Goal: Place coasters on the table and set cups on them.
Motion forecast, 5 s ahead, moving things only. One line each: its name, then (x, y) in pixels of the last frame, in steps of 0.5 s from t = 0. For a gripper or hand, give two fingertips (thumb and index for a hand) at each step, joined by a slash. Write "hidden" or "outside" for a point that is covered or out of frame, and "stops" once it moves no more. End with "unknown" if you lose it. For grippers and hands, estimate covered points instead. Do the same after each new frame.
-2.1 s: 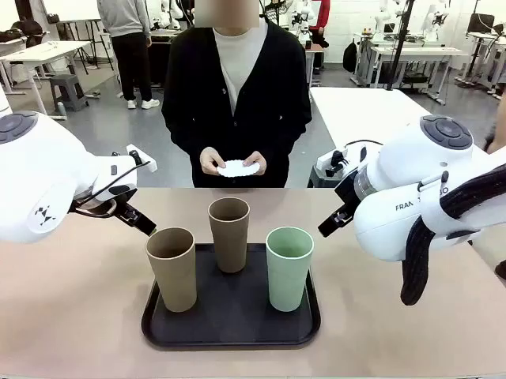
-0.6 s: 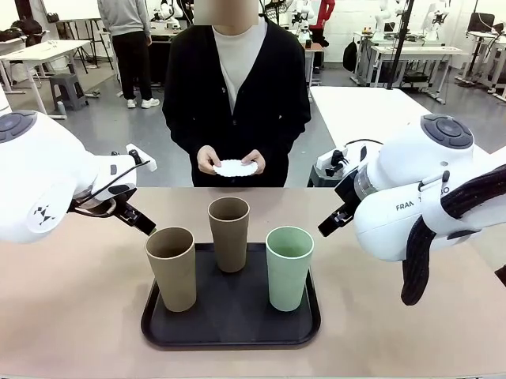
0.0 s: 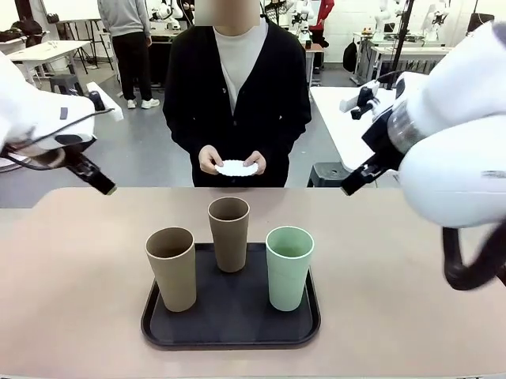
white scalloped coaster: (236, 168) (236, 167) (236, 166) (236, 166) (237, 166) (242, 167) (250, 168) (244, 170) (241, 170) (179, 193) (117, 216)
white scalloped coaster: (236, 168) (236, 167) (236, 166) (236, 166) (237, 166) (243, 167) (250, 168) (245, 170) (244, 170) (246, 168) (249, 166)
white scalloped coaster: (236, 168) (236, 167) (236, 166) (236, 166) (237, 166) (243, 167) (250, 168) (245, 170) (244, 170) (247, 168) (250, 167)
hand on the left: (222, 165)/(218, 171) (221, 164)/(218, 171) (220, 163)/(217, 170) (221, 164)/(218, 170) (222, 164)/(218, 171) (227, 166)/(224, 171) (235, 167)/(231, 171) (231, 167)/(226, 173) (225, 171)/(225, 175) (168, 184)/(164, 186) (111, 198)/(103, 198)
hand on the right: (244, 164)/(255, 171) (244, 164)/(254, 171) (245, 163)/(254, 170) (246, 163)/(255, 170) (249, 164)/(256, 170) (253, 166)/(260, 171) (261, 168)/(267, 173) (255, 168)/(263, 174) (252, 168)/(259, 174) (255, 168)/(261, 173) (257, 167)/(263, 172)
robot's left gripper: (114, 189)/(86, 164) (60, 240)/(29, 210) (72, 230)/(43, 207) (44, 174)/(34, 193) outside outside outside stops
robot's right gripper: (375, 168)/(343, 189) (438, 215)/(401, 247) (426, 214)/(390, 239) (458, 206)/(446, 189) outside outside outside stops

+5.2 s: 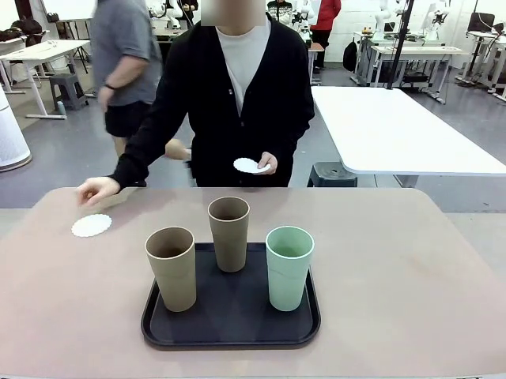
white scalloped coaster: (250, 166) (234, 169) (223, 171) (226, 171) (236, 170) (240, 169) (237, 168) (224, 168) (222, 168) (231, 166) (236, 165)
white scalloped coaster: (251, 167) (236, 170) (224, 171) (227, 171) (237, 171) (241, 169) (239, 168) (226, 169) (224, 168) (232, 167) (237, 165)
hand on the left: (89, 204)/(79, 202) (198, 171)/(194, 178) (213, 169)/(211, 176) (216, 168)/(214, 175) (226, 168)/(223, 174) (230, 166)/(228, 172) (227, 164)/(226, 170) (214, 166)/(212, 172) (213, 165)/(211, 171) (221, 163)/(219, 169) (226, 162)/(224, 169)
hand on the right: (259, 167)/(263, 171) (242, 169)/(248, 174) (229, 170)/(236, 174) (232, 169)/(238, 174) (241, 168)/(248, 174) (245, 167)/(251, 173) (242, 165)/(249, 172) (228, 166)/(236, 173) (226, 165)/(234, 172) (234, 164)/(242, 171) (241, 163)/(248, 170)
robot's left gripper: outside outside (12, 167)/outside (34, 215)/(23, 193) (56, 224)/(48, 198) (68, 230)/(82, 203) (77, 219)/(108, 188) (75, 231)/(110, 203) (74, 228)/(109, 200) (86, 263)/(119, 228) (126, 263)/(143, 231)

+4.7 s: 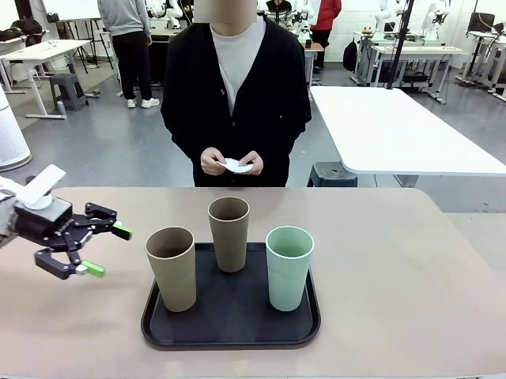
brown cup: (172, 268) (172, 268) (172, 268) (172, 268) (172, 268) (173, 268) (175, 269) (174, 270) (173, 271) (156, 248) (116, 193)
white scalloped coaster: (236, 166) (236, 165) (240, 166) (243, 167) stops
white scalloped coaster: (236, 166) (238, 165) (241, 166) (244, 167) stops
hand on the right: (240, 163)/(247, 171) (241, 163)/(248, 170) (245, 164)/(253, 170) (249, 165)/(256, 171) (251, 166)/(257, 171) (252, 165)/(258, 171) (253, 165)/(259, 171) stops
robot's left gripper: (103, 273)/(130, 238) (131, 262)/(149, 231) (129, 289)/(155, 257) (136, 282)/(162, 251) (150, 282)/(174, 251) (156, 284)/(181, 254) (164, 288)/(189, 258) (169, 296)/(196, 266) (189, 289)/(193, 284) (167, 291)/(193, 264) (102, 203)/(139, 182)

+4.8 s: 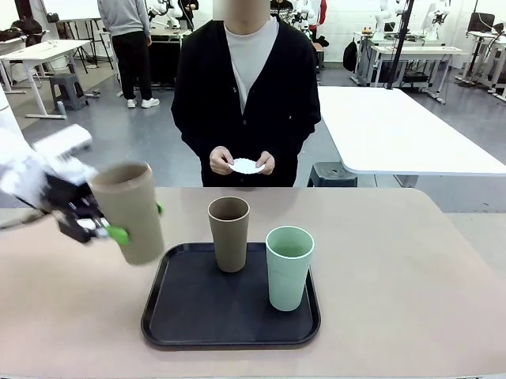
brown cup: (130, 213) (93, 162) (95, 160) (55, 134) (33, 124) (28, 124) (32, 129) (53, 152) (65, 181) (72, 188) (78, 195)
robot's left gripper: (133, 244)/(164, 217) (91, 181)/(127, 166) (93, 177)/(126, 161) (67, 140)/(87, 124) (34, 138)/(51, 123) (35, 138)/(51, 123) (38, 142)/(54, 127) (60, 165)/(74, 150) (72, 194)/(84, 178) (80, 206)/(93, 188) (84, 210)/(97, 192)

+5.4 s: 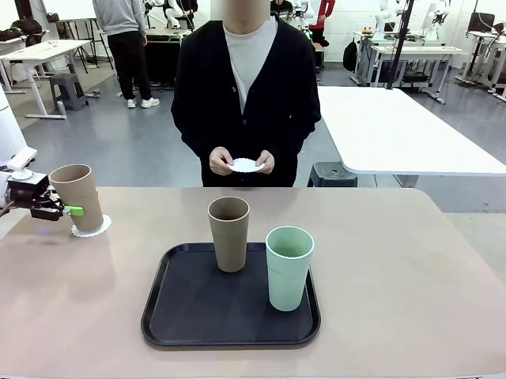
robot's left gripper: (84, 212)/(97, 195) (84, 213)/(97, 197) (84, 215)/(98, 198) (81, 216)/(97, 198) (80, 223)/(97, 205) (77, 227)/(94, 209) (66, 222)/(83, 203) (53, 213)/(71, 193) (12, 171)/(35, 147) outside/(17, 155) (6, 189)/(22, 167)

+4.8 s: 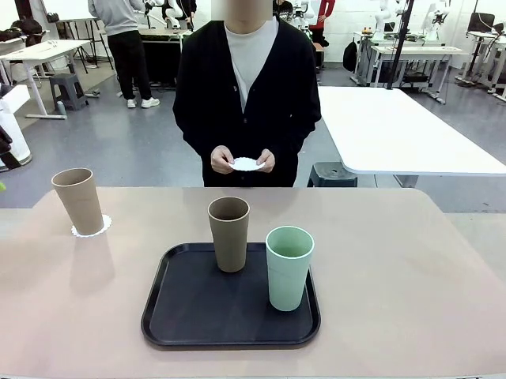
white scalloped coaster: (247, 164) (247, 164) (247, 164) (247, 164) (247, 164) (246, 165) (246, 165) (245, 165) (245, 164) (238, 175) (238, 207)
white scalloped coaster: (247, 164) (247, 164) (247, 164) (247, 164) (247, 164) (247, 165) (247, 165) (247, 165) (248, 164) (255, 165) (258, 165)
hand on the left: (234, 163)/(232, 169) (234, 163)/(232, 169) (234, 163)/(232, 169) (234, 163)/(232, 169) (233, 163)/(232, 169) (233, 163)/(232, 169) (234, 163)/(232, 169) (232, 163)/(229, 169) (229, 163)/(229, 168) (223, 175)/(222, 179) (223, 201)/(217, 206)
robot's left gripper: (1, 190)/(18, 168) outside/(16, 169) outside/(16, 169) outside (35, 228)/(14, 215) (31, 224)/(13, 217) outside outside outside stops

